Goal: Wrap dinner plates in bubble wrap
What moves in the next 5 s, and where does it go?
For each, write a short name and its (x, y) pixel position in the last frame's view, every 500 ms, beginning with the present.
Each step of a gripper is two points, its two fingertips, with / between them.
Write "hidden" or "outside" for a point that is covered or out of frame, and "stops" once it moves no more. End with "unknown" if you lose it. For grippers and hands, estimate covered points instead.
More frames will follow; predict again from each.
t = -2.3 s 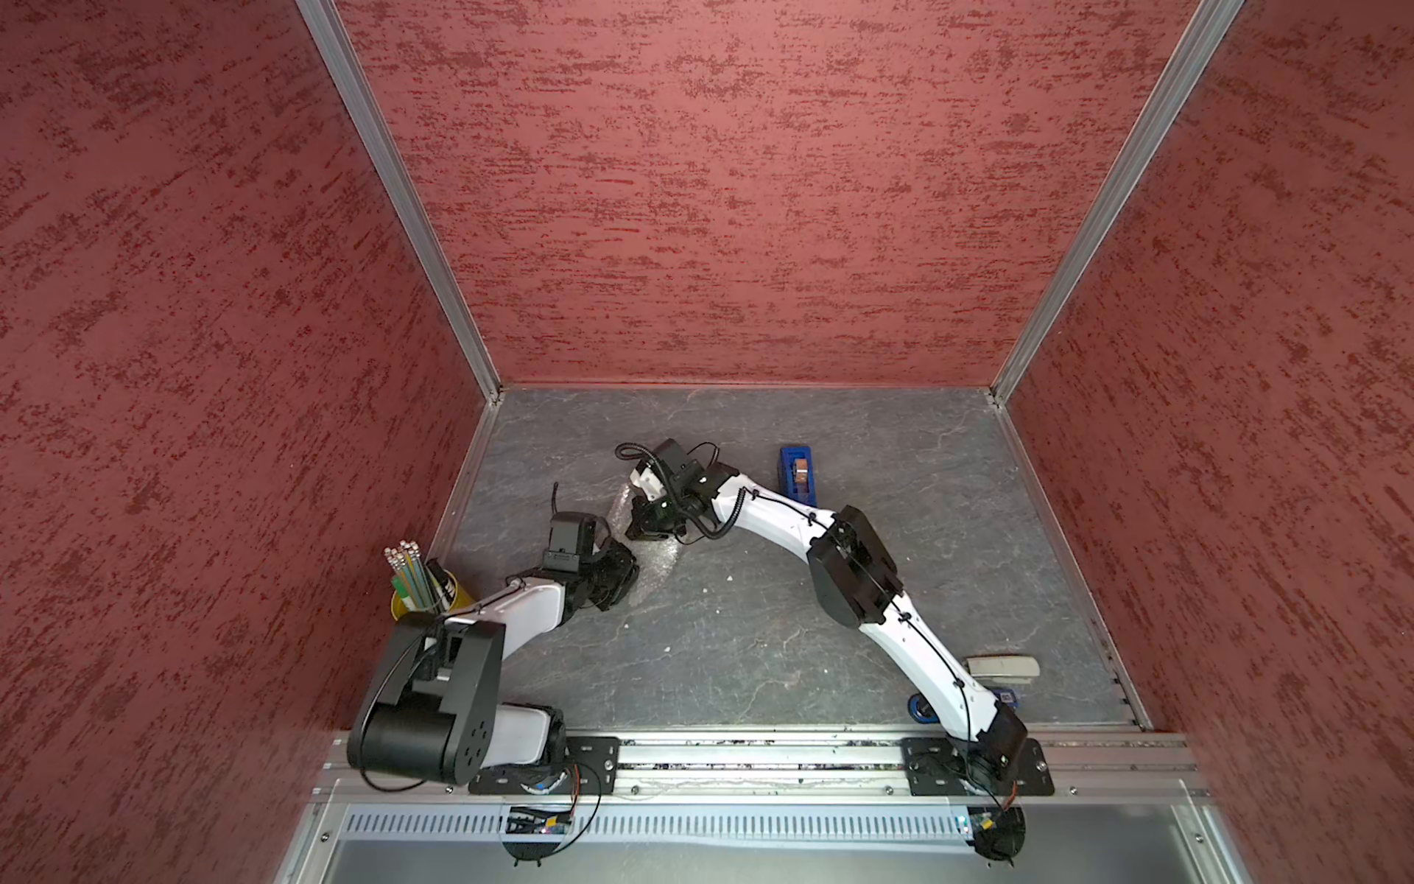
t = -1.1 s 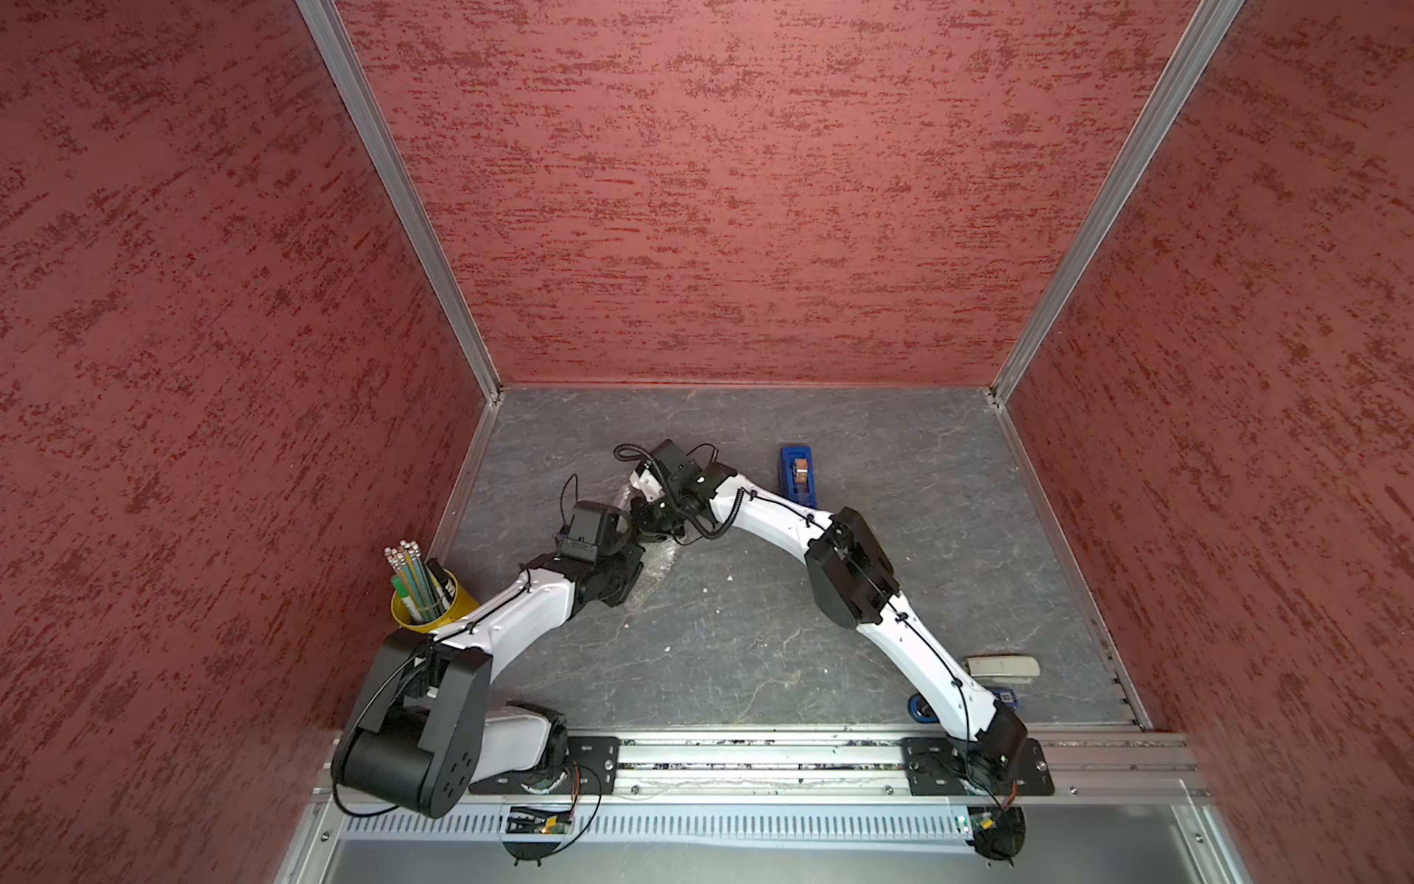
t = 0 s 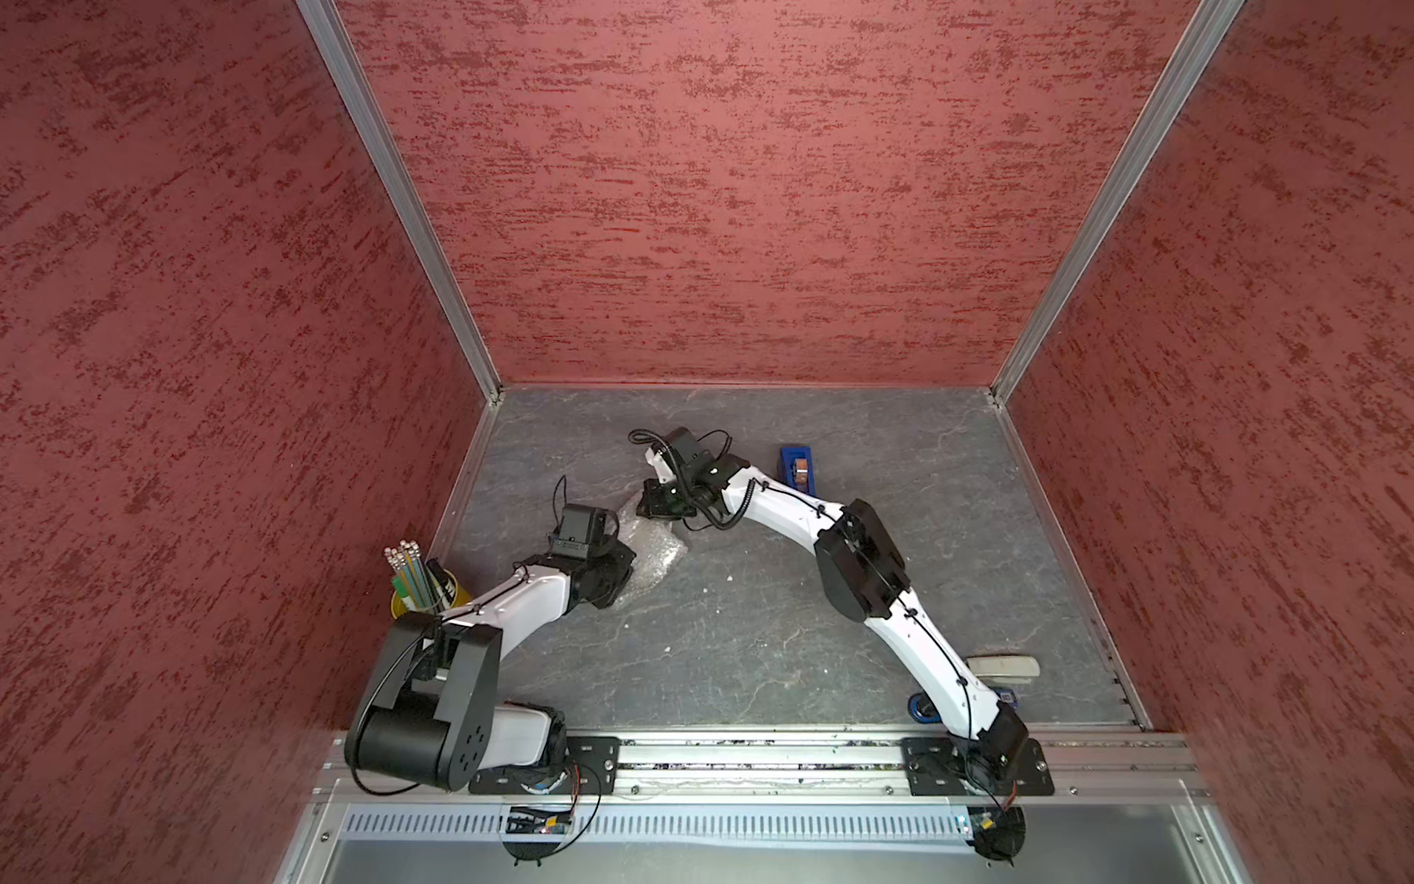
bubble-wrapped plate: (645, 544) (655, 552) (664, 554) (667, 549) (669, 541) stops
robot's left gripper: (630, 568)/(630, 568) (649, 567)/(653, 563) (651, 567)/(655, 562) (656, 563)/(662, 556) (665, 544)/(671, 536) (675, 523)/(679, 517) stops
robot's right gripper: (642, 507)/(648, 508) (692, 543)/(698, 544) (655, 520)/(661, 520) (674, 544)/(679, 544) (676, 542)/(679, 543) (677, 542)/(679, 543) (686, 529)/(695, 530) (801, 468)/(815, 475) (805, 482)/(812, 487) stops

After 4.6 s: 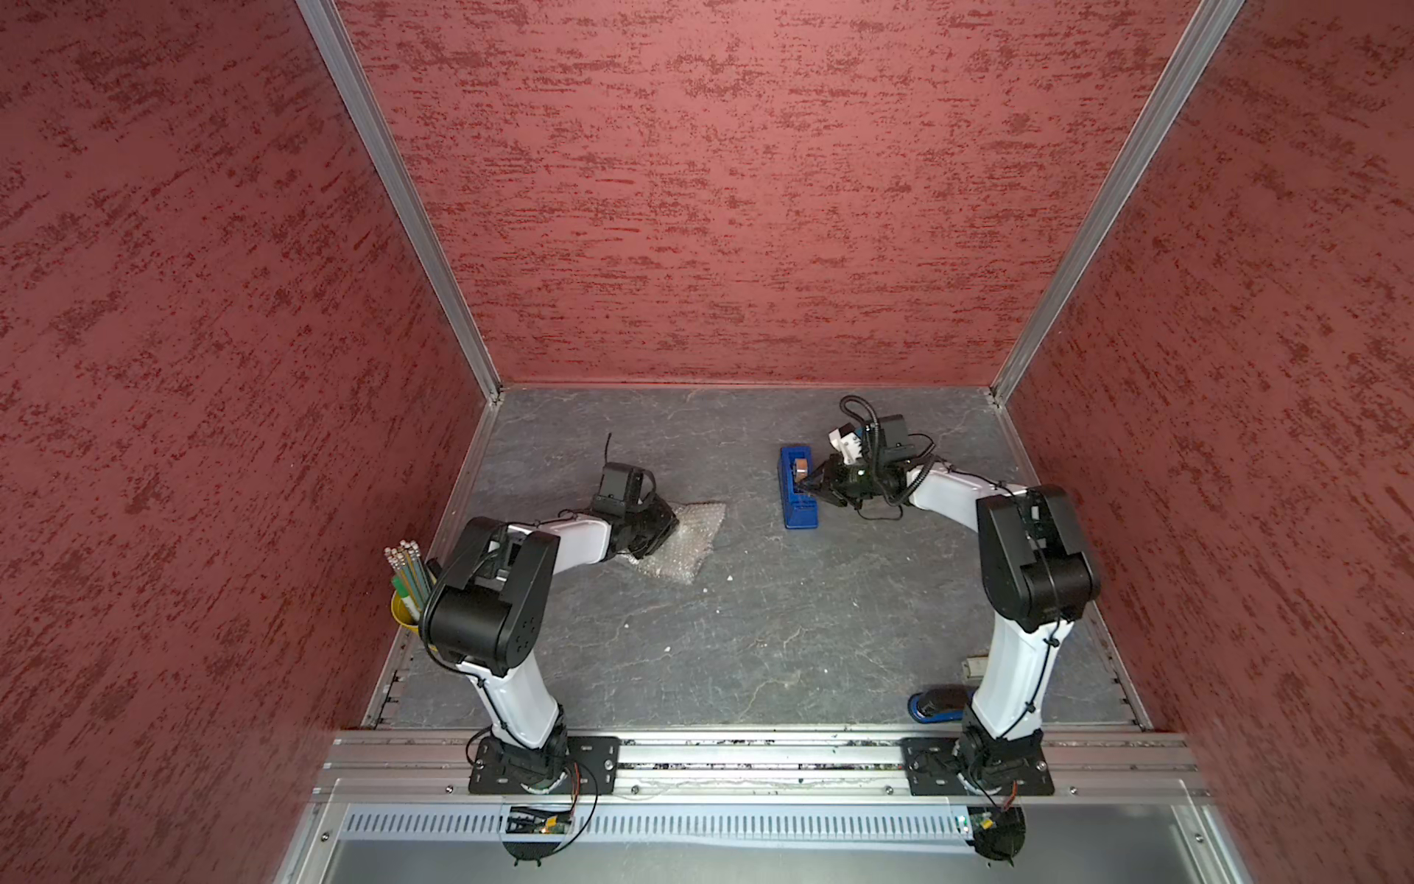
robot's right gripper: (800, 484)/(805, 487) (801, 485)/(801, 485) (803, 481)/(803, 481) (804, 505)/(804, 505) (804, 514)/(804, 514) (806, 526)/(806, 526) (816, 522)/(816, 522) (821, 523)/(821, 523) (806, 515)/(806, 515) (804, 531)/(804, 531) (812, 526)/(812, 526)

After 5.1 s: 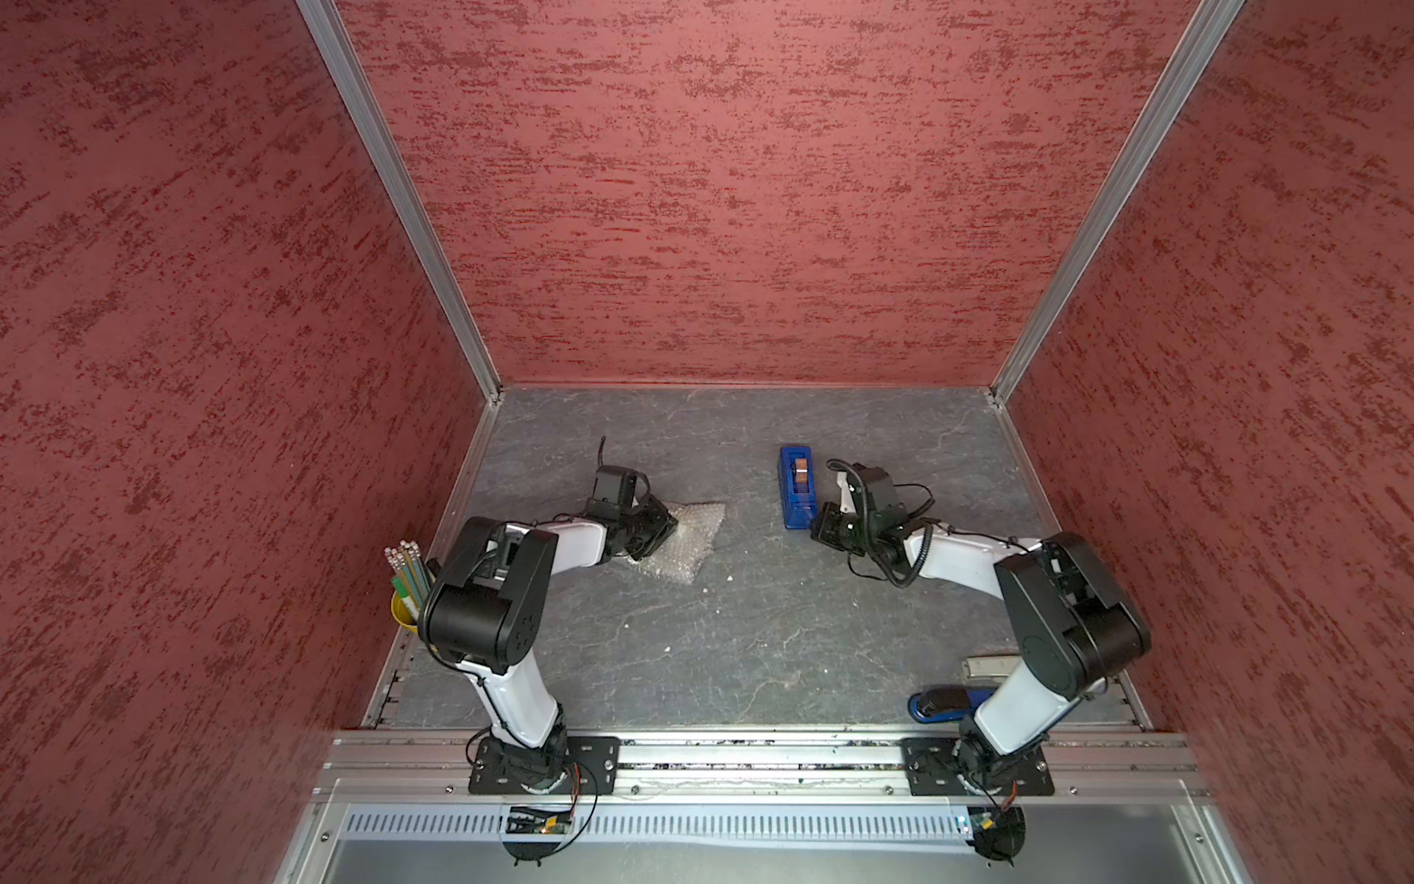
robot's right gripper: (812, 525)/(812, 525) (812, 523)/(812, 523) (818, 513)/(818, 513) (685, 521)/(685, 521) (680, 524)/(680, 524) (688, 531)/(688, 531) (689, 532)/(692, 533) (689, 532)/(692, 533) (684, 527)/(694, 532) (688, 510)/(706, 514) (687, 511)/(690, 511)

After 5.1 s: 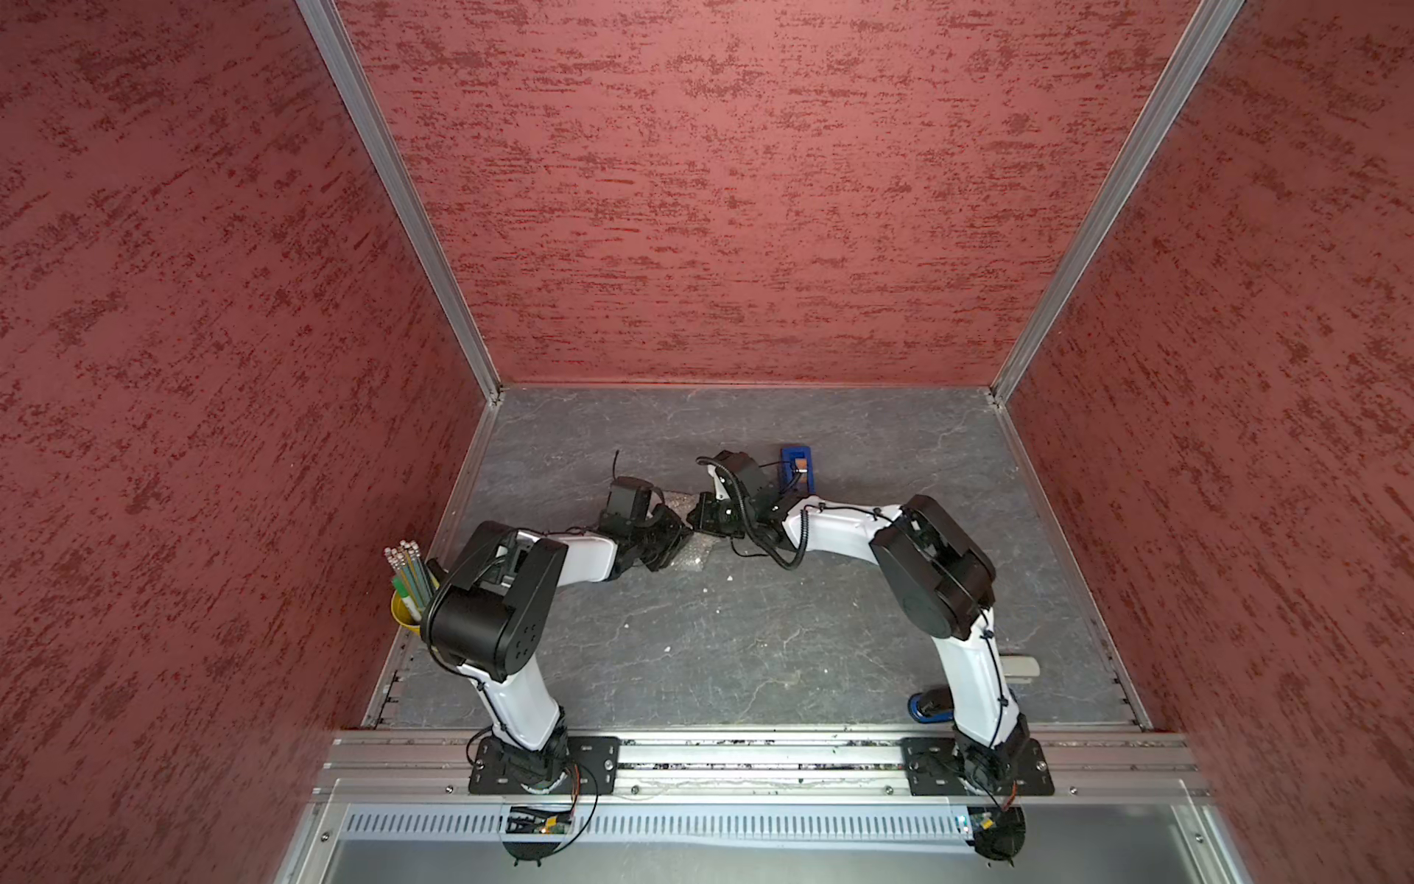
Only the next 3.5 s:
robot's left gripper: (689, 535)/(691, 532) (689, 536)/(690, 533) (688, 535)/(691, 530) (692, 527)/(707, 506) (542, 480)/(582, 452) (493, 558)/(540, 526) (547, 506)/(596, 496) (543, 497)/(594, 488)
robot's right gripper: (690, 516)/(691, 516) (708, 488)/(709, 488) (712, 485)/(713, 485) (721, 507)/(731, 509) (806, 494)/(852, 500) (946, 501)/(1004, 524) (942, 498)/(995, 513) (933, 489)/(986, 500)

